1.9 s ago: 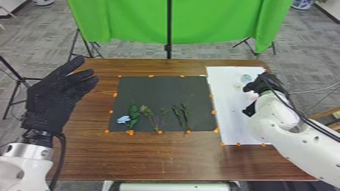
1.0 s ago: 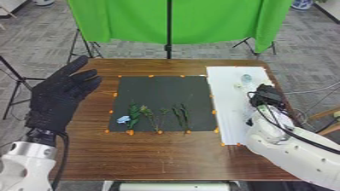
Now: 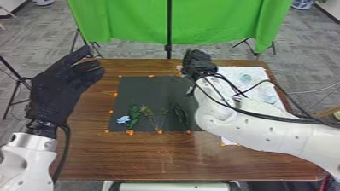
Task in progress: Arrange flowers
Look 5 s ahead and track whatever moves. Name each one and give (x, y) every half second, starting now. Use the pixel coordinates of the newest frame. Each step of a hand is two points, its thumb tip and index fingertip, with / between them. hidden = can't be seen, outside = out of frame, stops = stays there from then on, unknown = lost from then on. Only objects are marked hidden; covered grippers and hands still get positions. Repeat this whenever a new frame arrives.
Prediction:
pink rose head: (182, 69) hidden hidden hidden hidden hidden (139, 112) (139, 112) hidden hidden hidden
left hand: (104, 71)/(88, 48) (114, 54)/(100, 28) (116, 56)/(102, 29) (117, 57)/(104, 31) (119, 58)/(106, 32) (120, 57)/(107, 31) (120, 57)/(107, 31) (112, 62)/(98, 36) (110, 62)/(96, 36) (112, 63)/(98, 37) (112, 63)/(99, 37)
right hand: (187, 94)/(183, 73) (146, 98)/(136, 80) (142, 103)/(133, 88) (138, 109)/(129, 96) (137, 113)/(127, 101) (140, 113)/(129, 102) (143, 113)/(129, 101) (147, 117)/(126, 100) (154, 130)/(134, 111) (156, 136)/(136, 114) (155, 136)/(136, 113)

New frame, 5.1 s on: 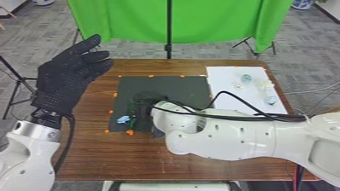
left hand: (113, 63)/(99, 37) (113, 62)/(99, 37) (113, 62)/(100, 36) (114, 62)/(101, 37) (110, 67)/(97, 43) (104, 73)/(91, 50) (100, 76)/(86, 54) (101, 77)/(88, 55) (102, 78)/(88, 56) (103, 78)/(90, 55) (104, 77)/(91, 54)
right hand: (154, 135)/(136, 113) (155, 133)/(139, 110) (155, 130)/(138, 106) (153, 129)/(136, 104) (168, 117)/(155, 89) (189, 102)/(179, 71) (223, 98)/(223, 70) (247, 106)/(251, 86) (255, 115)/(258, 97) (259, 117)/(262, 100) (260, 118)/(264, 100)

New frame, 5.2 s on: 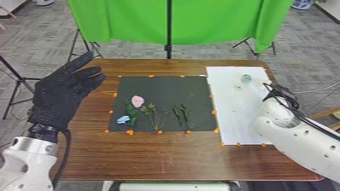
pale blue rose head: hidden hidden (196, 80) (174, 90) (153, 99) (148, 100) (146, 104) (146, 107) (148, 109) stops
left hand: (105, 76)/(91, 54) (105, 74)/(91, 52) (106, 71)/(92, 48) (108, 66)/(95, 43) (110, 62)/(97, 37) (116, 56)/(102, 31) (115, 52)/(102, 26) (113, 55)/(99, 31) (112, 59)/(99, 35) (110, 65)/(97, 41) (105, 72)/(92, 50)
right hand: (260, 118)/(264, 100) (224, 105)/(227, 84) (195, 101)/(196, 79) (175, 111)/(173, 88) (156, 121)/(151, 98) (150, 121)/(145, 98) (151, 123)/(143, 101) (153, 126)/(142, 104) (154, 127)/(142, 105) (166, 121)/(156, 99) (197, 106)/(189, 84)

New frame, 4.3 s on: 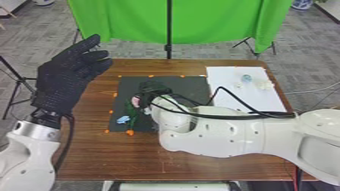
left hand: (112, 62)/(99, 37) (107, 69)/(94, 46) (102, 77)/(89, 55) (102, 79)/(89, 58) (104, 78)/(91, 56) (105, 77)/(92, 54) (105, 76)/(92, 54) (105, 76)/(92, 54) (106, 76)/(93, 54) (108, 76)/(95, 54) (111, 75)/(98, 53)
right hand: (154, 127)/(142, 105) (185, 112)/(176, 90) (215, 97)/(210, 75) (235, 97)/(230, 77) (236, 105)/(234, 88) (232, 105)/(233, 89) (225, 102)/(225, 82) (221, 99)/(218, 77) (236, 106)/(233, 90) (239, 111)/(237, 94) (238, 113)/(237, 95)

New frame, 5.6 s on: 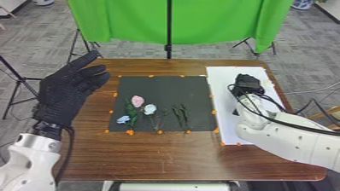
small white flower head: hidden (211, 80) (170, 84) (158, 94) (156, 101) (157, 104) (158, 107) (159, 109) stops
left hand: (109, 75)/(97, 53) (109, 73)/(96, 50) (117, 67)/(105, 42) (119, 67)/(107, 42) (120, 67)/(109, 43) (120, 69)/(108, 45) (119, 70)/(108, 47) (117, 73)/(105, 50) (114, 77)/(102, 54) stops
right hand: (234, 114)/(234, 94) (216, 106)/(214, 84) (183, 110)/(174, 87) (174, 118)/(162, 96) (172, 124)/(159, 103) (173, 126)/(159, 106) (175, 127)/(160, 107) (184, 121)/(170, 101) (197, 111)/(185, 89) (214, 101)/(204, 79) (239, 99)/(233, 82)

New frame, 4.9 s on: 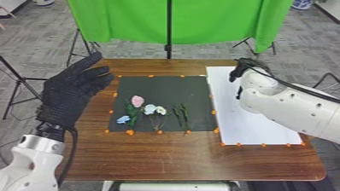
cream flower head: hidden hidden hidden hidden hidden hidden hidden (180, 85) (169, 97) (172, 101) (173, 103)
right hand: (237, 98)/(231, 80) (246, 103)/(240, 90) (254, 101)/(248, 85) (260, 103)/(254, 88) (263, 108)/(261, 93) (258, 111)/(259, 94) (222, 103)/(221, 83) (185, 102)/(180, 84) (175, 112)/(169, 95) (177, 117)/(171, 99) (177, 119)/(173, 101)

